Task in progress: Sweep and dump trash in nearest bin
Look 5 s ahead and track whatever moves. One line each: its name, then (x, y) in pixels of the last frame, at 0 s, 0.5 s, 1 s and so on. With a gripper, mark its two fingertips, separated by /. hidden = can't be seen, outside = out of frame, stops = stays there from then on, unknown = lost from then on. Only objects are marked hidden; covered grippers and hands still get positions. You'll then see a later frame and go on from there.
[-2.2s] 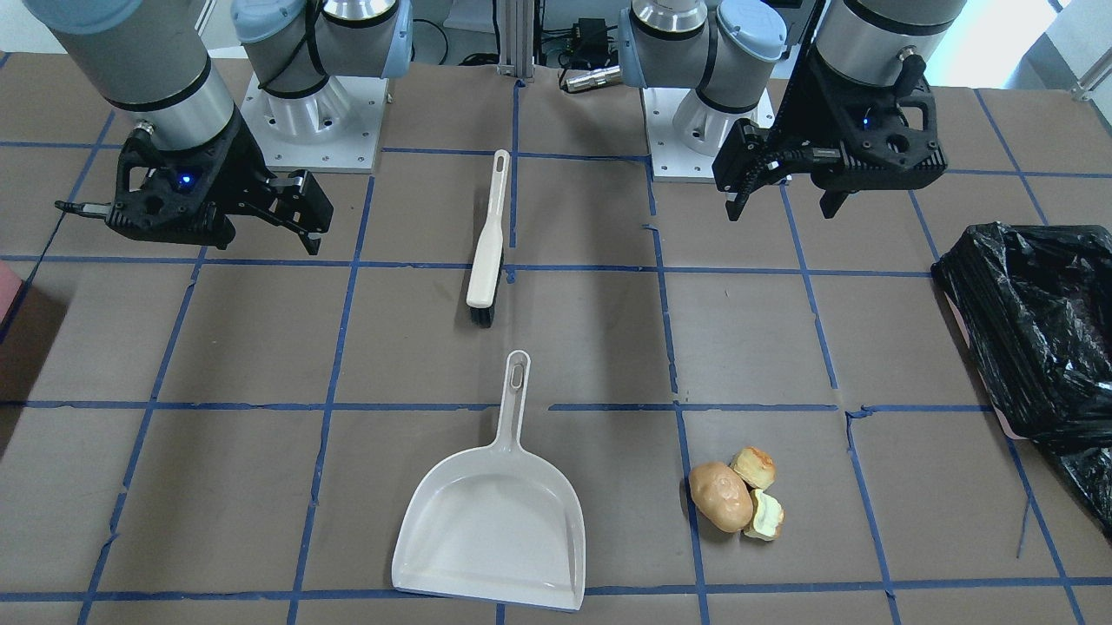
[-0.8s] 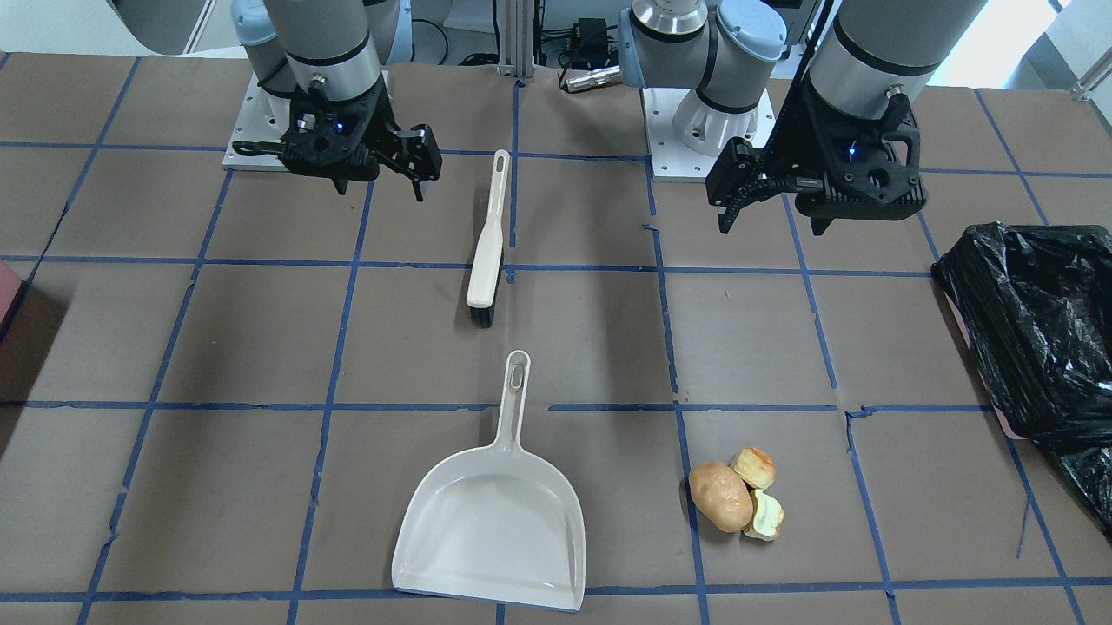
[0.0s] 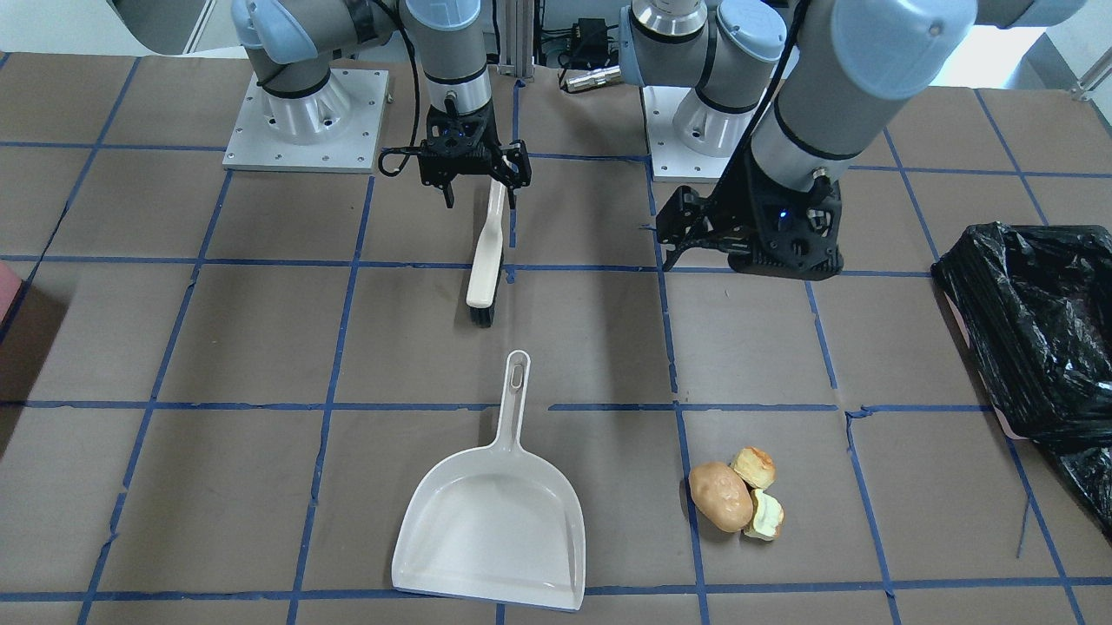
white dustpan: (493, 505) (493, 505) (493, 505) (493, 505) (493, 505) (493, 505) (495, 506) (499, 509) (503, 512) (554, 509) (644, 495)
robot's left gripper: (748, 265)/(671, 257) (673, 340)/(599, 325) (596, 388)/(525, 371) (544, 387)/(477, 375) (535, 392)/(469, 382) (536, 396)/(478, 387) (534, 396)/(488, 389) (529, 397)/(491, 391) (523, 398)/(500, 395) (573, 399)/(548, 396) (680, 372)/(654, 364)
robot's right gripper: (510, 207)/(453, 206) (515, 212)/(462, 206) (527, 209)/(474, 204) (527, 204)/(474, 199) (524, 199)/(471, 194) (515, 190)/(463, 185) (524, 194)/(472, 190) (527, 203)/(475, 199) (526, 203)/(477, 199) (508, 201)/(493, 200) (514, 204)/(499, 204)

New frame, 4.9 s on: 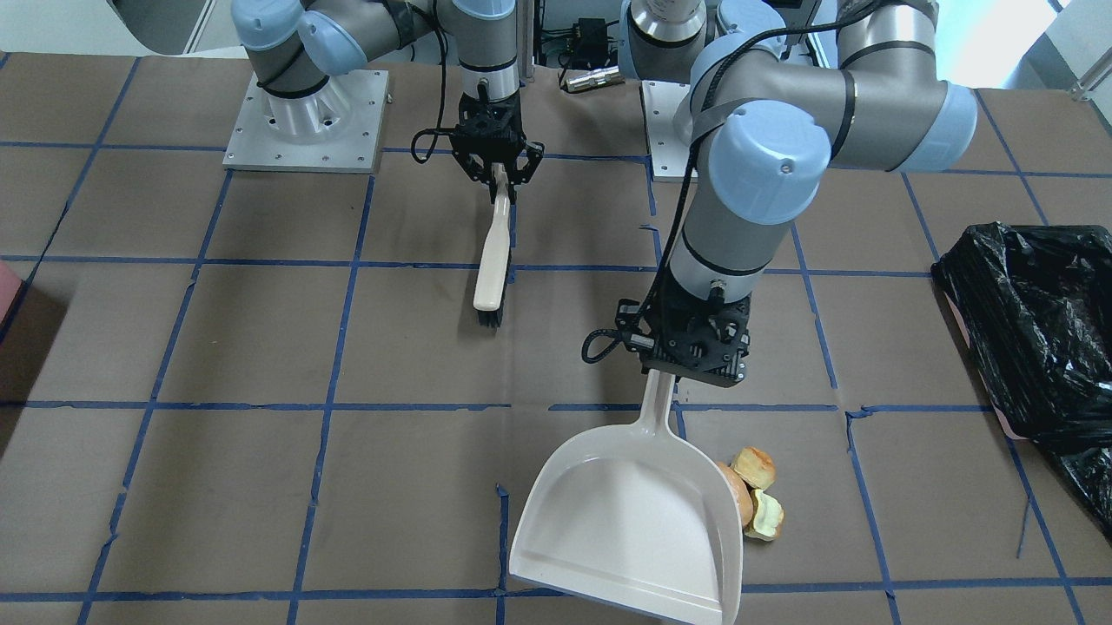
white hand brush: (495, 248) (509, 278) (533, 325) (577, 403) (614, 460) (646, 479) (678, 475) (721, 459) (767, 438) (814, 417) (724, 438)
white dustpan: (632, 500) (708, 467) (782, 439) (854, 418) (892, 419) (881, 442) (862, 455) (853, 459) (848, 460) (843, 462) (837, 466)
brown potato: (719, 496) hidden hidden hidden (719, 496) (720, 496) (724, 496) (753, 486) (794, 471) (835, 455) (819, 469)
golden bread chunk: (752, 467) hidden hidden hidden (752, 467) (752, 467) (752, 467) hidden hidden hidden (801, 420)
pale bread chunk: (763, 516) hidden hidden hidden (763, 516) (763, 516) (763, 516) (778, 517) (800, 518) (821, 519) (814, 528)
robot's left gripper: (666, 376)/(641, 370) (756, 350)/(731, 338) (875, 335)/(851, 319) (978, 330)/(959, 312) (1009, 365)/(994, 345) (991, 411)/(979, 390) (974, 428)/(962, 406) (960, 429)/(948, 408) (957, 430)/(945, 408) (956, 429)/(945, 408) (948, 432)/(936, 411)
robot's right gripper: (511, 203)/(496, 203) (531, 210)/(513, 209) (544, 263)/(525, 263) (592, 340)/(572, 338) (621, 377)/(601, 377) (646, 410)/(626, 411) (673, 407)/(654, 408) (710, 383)/(693, 385) (771, 366)/(753, 368) (797, 344)/(779, 346) (722, 358)/(702, 360)

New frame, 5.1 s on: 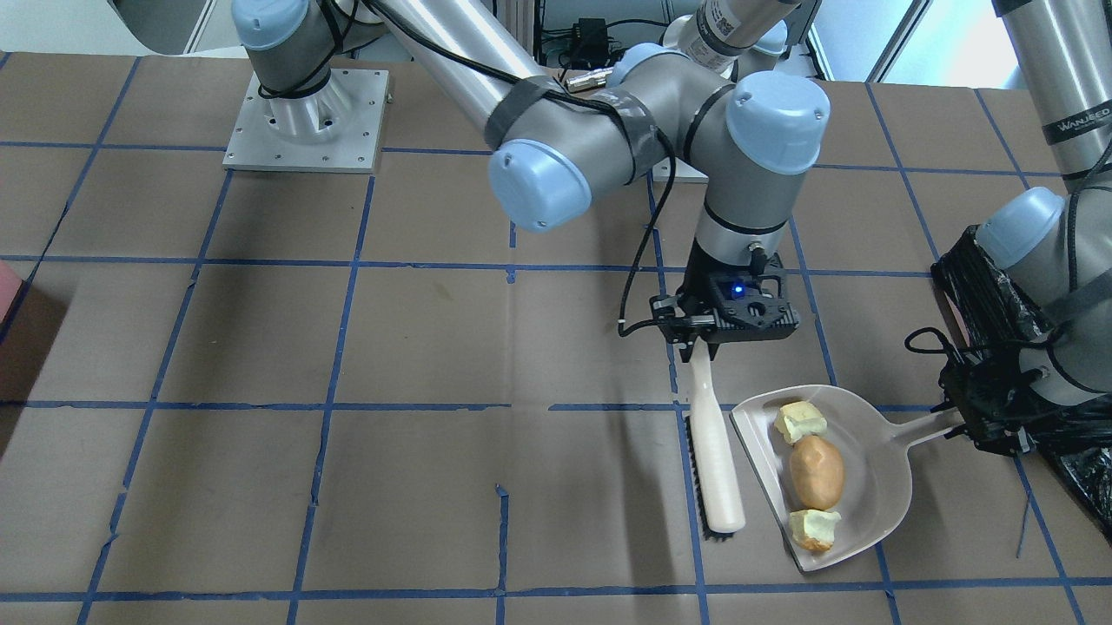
white hand brush: (712, 441) (622, 373) (532, 304) (499, 270) (516, 264) (511, 283) (506, 277) (504, 262) stops
white dustpan: (836, 467) (884, 465) (932, 463) (991, 413) (1061, 322) (1093, 254) stops
brown potato: (817, 470) (876, 463) (935, 456) (1004, 400) (1080, 302) hidden hidden hidden (1109, 240) hidden hidden
golden bread chunk: (801, 420) (841, 417) (881, 413) (949, 370) (1040, 294) (1087, 234) (1086, 225) (1080, 225) (1077, 229) (1080, 237) (1084, 245)
pale bread chunk: (813, 529) (883, 529) (953, 529) hidden hidden hidden hidden hidden hidden hidden hidden
robot's left gripper: (946, 433)/(934, 412) (940, 442)/(926, 420) (991, 421)/(973, 401) (1074, 351)/(1051, 334) outside outside outside outside outside outside outside
robot's right gripper: (708, 357)/(687, 358) (589, 329)/(567, 327) (535, 248)/(516, 245) (519, 182)/(501, 180) (523, 195)/(507, 197) (512, 229)/(496, 230) (507, 236)/(490, 237) (505, 210)/(488, 211) (509, 201)/(493, 202) stops

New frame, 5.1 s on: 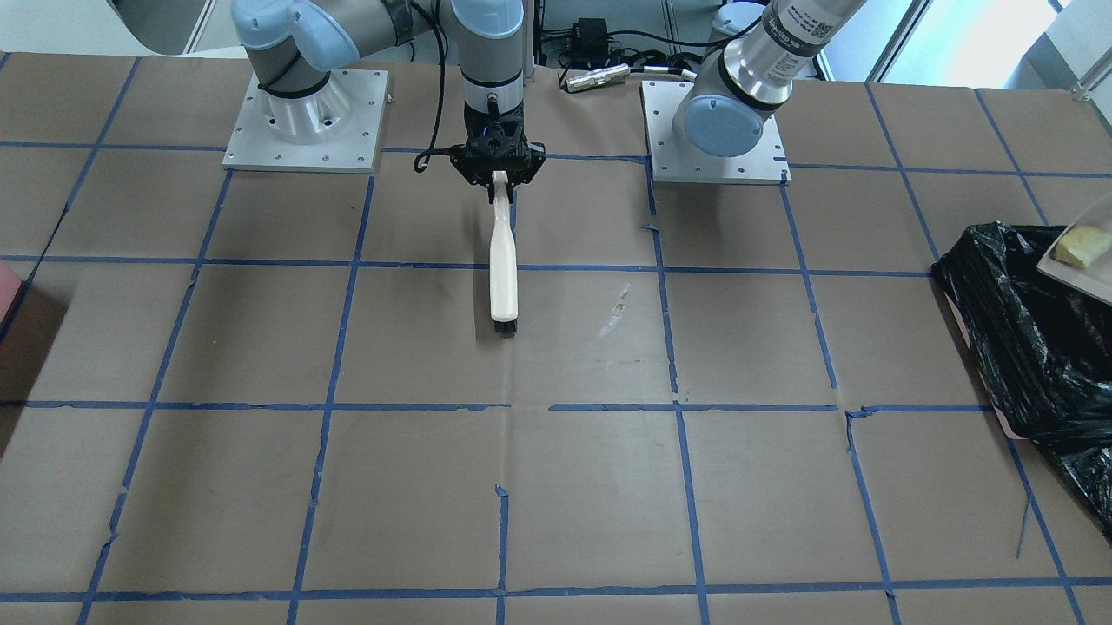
white dustpan: (1093, 254) (1099, 247) (1101, 240) (1102, 232) (1103, 226) (1102, 227) (1101, 228) (1087, 265) (1027, 350) (909, 438) (798, 501)
golden bread chunk: (1084, 246) (1095, 240) (1076, 265) (1053, 293) (1034, 316) (1034, 316) (1034, 316) (1034, 316) hidden hidden hidden
robot's left gripper: outside outside outside outside outside outside outside outside outside (1029, 355)/(1000, 338) (876, 389)/(848, 374)
robot's right gripper: (509, 201)/(493, 202) (510, 201)/(494, 201) (510, 202)/(495, 202) (513, 204)/(493, 205) (533, 201)/(477, 204) (517, 214)/(455, 215) (485, 219)/(414, 218) (431, 214)/(345, 208) (358, 223)/(268, 211) (308, 248)/(222, 231) (302, 256)/(216, 239)

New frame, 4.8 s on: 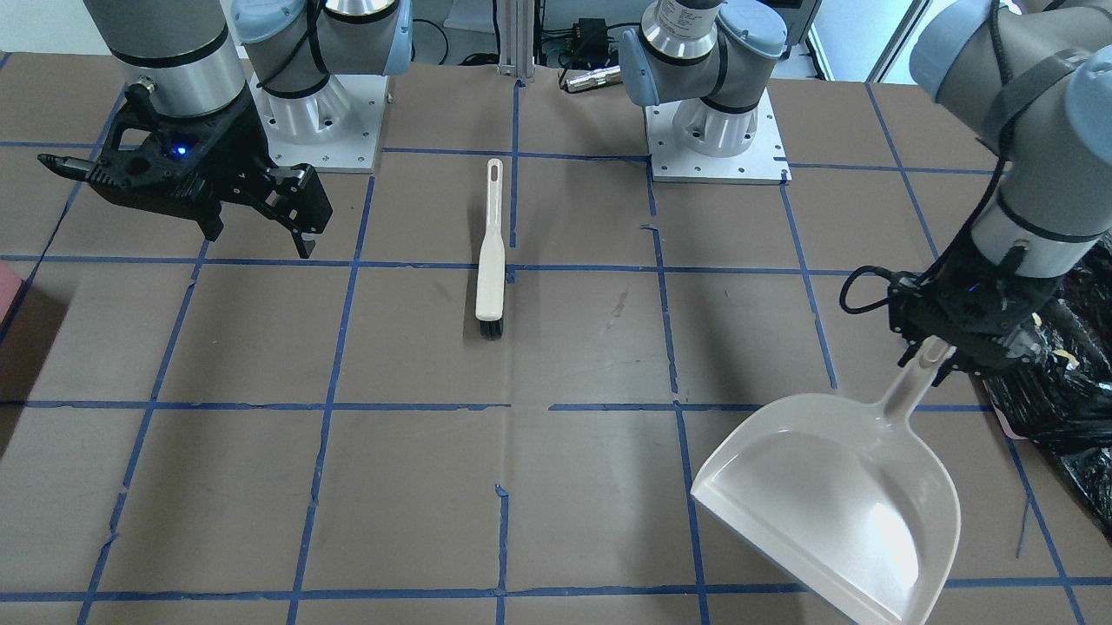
white dustpan: (841, 490) (739, 516) (638, 543) (571, 548) (534, 535) (500, 522) (496, 516) (492, 511) stops
robot's left gripper: (933, 380)/(905, 363) (790, 415)/(763, 404) (661, 424)/(636, 418) (587, 415)/(563, 410) (543, 409)/(520, 403) (529, 407)/(506, 403) (517, 402)/(494, 399) (518, 397)/(493, 394) (606, 372)/(535, 365) (754, 276)/(675, 268) (822, 214)/(735, 206)

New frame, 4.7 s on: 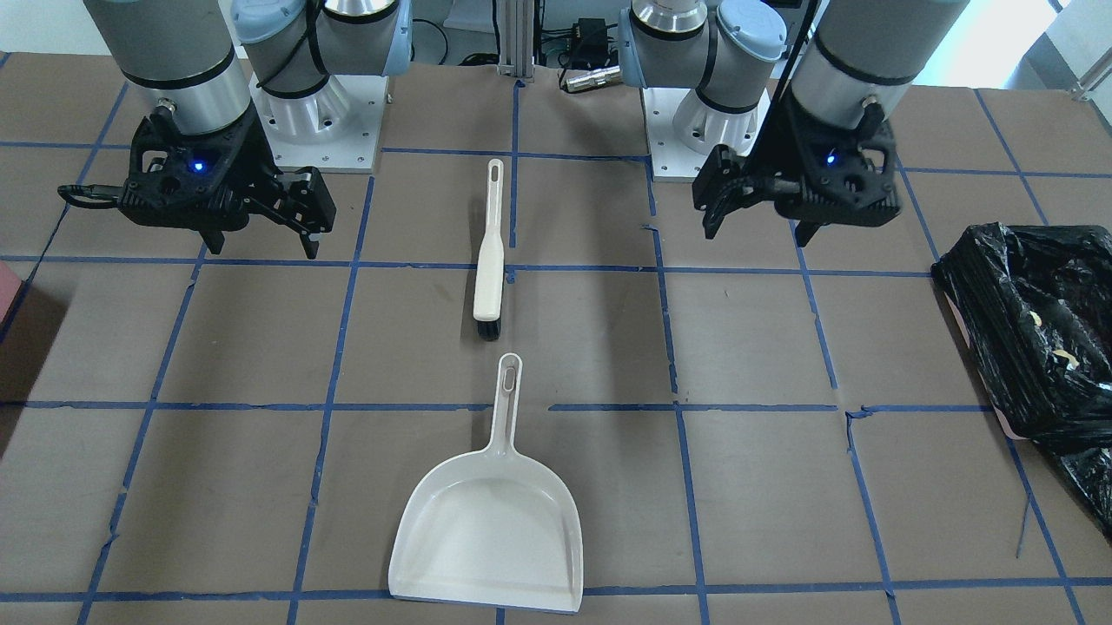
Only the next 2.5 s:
robot's left gripper: (788, 245)/(706, 238) (820, 209)/(733, 202) (815, 203)/(730, 200) (821, 202)/(735, 201) (828, 202)/(741, 201) (833, 200)/(745, 200)

